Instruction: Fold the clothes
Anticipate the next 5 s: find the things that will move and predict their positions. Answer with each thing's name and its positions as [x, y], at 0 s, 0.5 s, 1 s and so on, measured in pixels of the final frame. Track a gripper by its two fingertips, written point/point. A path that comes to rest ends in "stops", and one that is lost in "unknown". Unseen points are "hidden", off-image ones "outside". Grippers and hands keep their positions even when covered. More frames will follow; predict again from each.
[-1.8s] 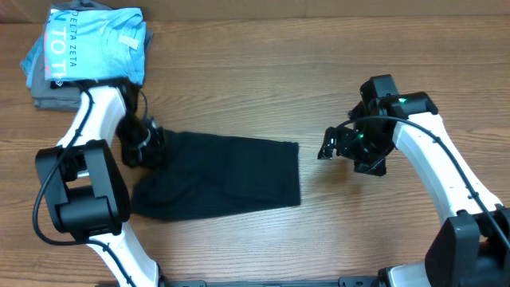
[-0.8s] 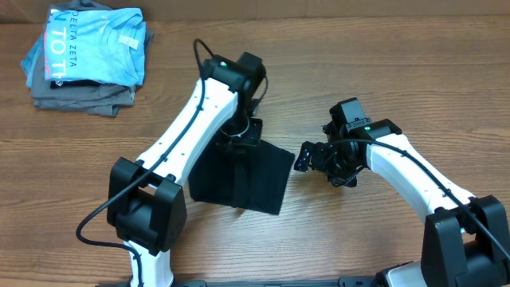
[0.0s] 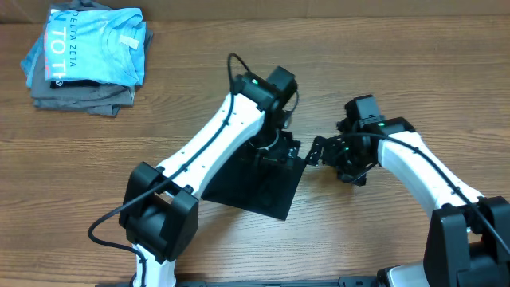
black garment with white label: [255, 176] [253, 172] [251, 169] [251, 169] [253, 169] [257, 171] [260, 173] [260, 173] [259, 172] [259, 171] [265, 171]
robot's left gripper: [256, 162]/[290, 167] [242, 142]/[276, 146] [179, 124]/[216, 121] [214, 142]/[246, 146] [231, 156]/[242, 158] [263, 184]/[268, 185] [274, 198]/[289, 203] [274, 149]/[295, 156] [188, 137]/[227, 129] [186, 161]/[223, 152] [186, 162]/[223, 153]
robot's right gripper: [307, 163]/[338, 177] [329, 154]/[358, 175] [323, 151]/[349, 171] [322, 151]/[349, 171] [322, 151]/[349, 171] [322, 148]/[348, 167] [334, 138]/[357, 161] [336, 139]/[358, 163] [287, 151]/[320, 160] [273, 161]/[302, 167] [294, 170]/[298, 171]

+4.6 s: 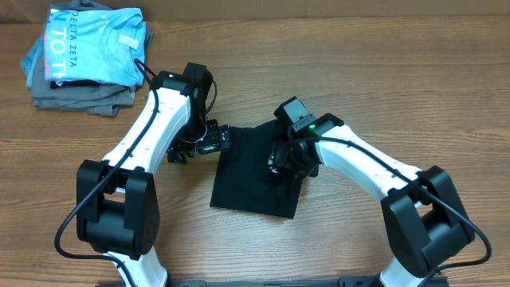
black garment with white label: [259, 171] [267, 171] [285, 173] [287, 173] [288, 173] [290, 173] [298, 173] stops
robot's right gripper: [274, 165]/[299, 170] [300, 172]/[303, 173] [320, 179]/[357, 186] [320, 134]/[348, 144] [320, 140]/[341, 148] [338, 156]/[339, 156] [345, 170]/[383, 181] [350, 157]/[391, 174] [318, 188]/[319, 188] [318, 234]/[319, 234] [326, 226]/[326, 226]

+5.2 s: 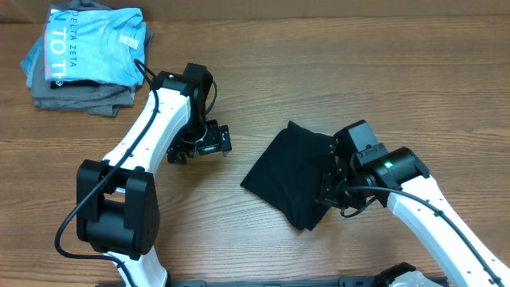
black garment with white label: [299, 174] [299, 174] [299, 174] [299, 174] [299, 174] [299, 174] [299, 174] [301, 175] [303, 176] [306, 178] [317, 185]
robot's left gripper: [186, 162]/[223, 153] [186, 162]/[223, 153] [186, 162]/[223, 153] [186, 161]/[223, 152] [186, 162]/[223, 153] [192, 155]/[229, 148] [220, 141]/[256, 140] [220, 143]/[256, 143] [238, 131]/[270, 137] [256, 150]/[281, 155] [283, 164]/[306, 174]
robot's right gripper: [319, 200]/[319, 200] [309, 226]/[309, 226] [322, 243]/[322, 243] [294, 204]/[294, 204] [315, 240]/[315, 240] [328, 218]/[332, 219] [335, 179]/[338, 180] [344, 207]/[344, 207] [342, 196]/[375, 211] [339, 185]/[378, 205] [339, 185]/[377, 205]

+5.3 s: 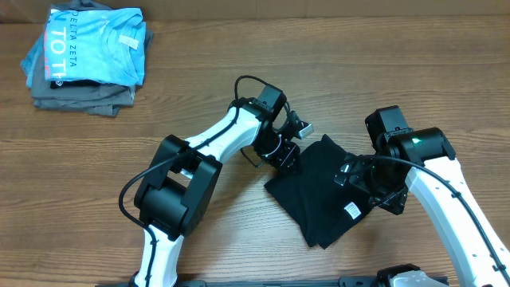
black garment with white label: [323, 190] [315, 183] [250, 108] [190, 66] [158, 55] [126, 44] [109, 41] [101, 42] [98, 42] [97, 42] [92, 43]
robot's left gripper: [298, 169]/[299, 169] [289, 161]/[289, 161] [224, 96]/[224, 96] [164, 58]/[164, 58] [129, 23]/[129, 23] [76, 37]/[77, 36] [57, 39]/[58, 39] [43, 50]/[66, 41] [42, 43]/[51, 39] outside [72, 41]/[76, 40]
robot's right gripper: [339, 185]/[378, 204] [339, 186]/[378, 205] [340, 188]/[379, 207] [340, 190]/[380, 209] [341, 191]/[380, 211] [341, 191]/[380, 211] [341, 191]/[380, 211] [342, 193]/[381, 214] [342, 193]/[381, 214] [342, 193]/[381, 214] [343, 197]/[382, 218]

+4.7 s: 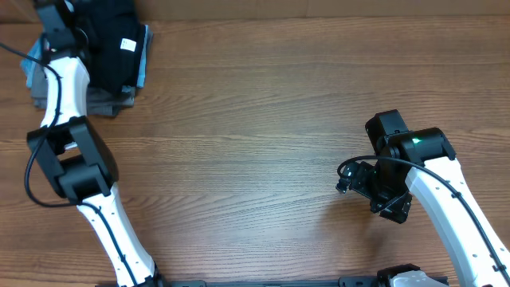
robot's left gripper: [75, 29]/[75, 29] [59, 43]/[70, 40] outside [62, 12]/outside [143, 107]/[188, 117] [166, 151]/[203, 155] [166, 149]/[202, 145] [158, 154]/[194, 145] [163, 161]/[197, 151] stops
robot's right gripper: [342, 194]/[381, 214] [343, 197]/[383, 219] [342, 190]/[380, 212] [366, 176]/[405, 199] [402, 234]/[436, 251] [403, 226]/[436, 245] [403, 226]/[436, 245] [410, 223]/[443, 245] [395, 168]/[434, 176] [372, 157]/[411, 153] [370, 160]/[408, 162]

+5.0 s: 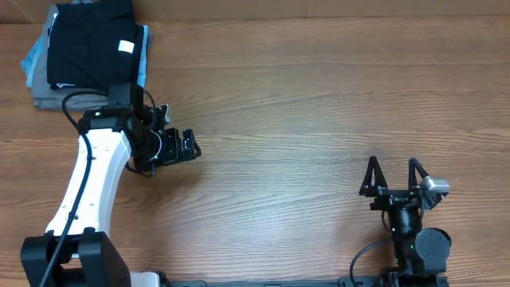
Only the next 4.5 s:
robot's left gripper: [163, 163]/[198, 152] [164, 163]/[198, 152] [164, 163]/[198, 152] [157, 158]/[194, 149] [150, 181]/[191, 183] [141, 166]/[184, 170] [131, 164]/[173, 162] [123, 173]/[164, 166] stops

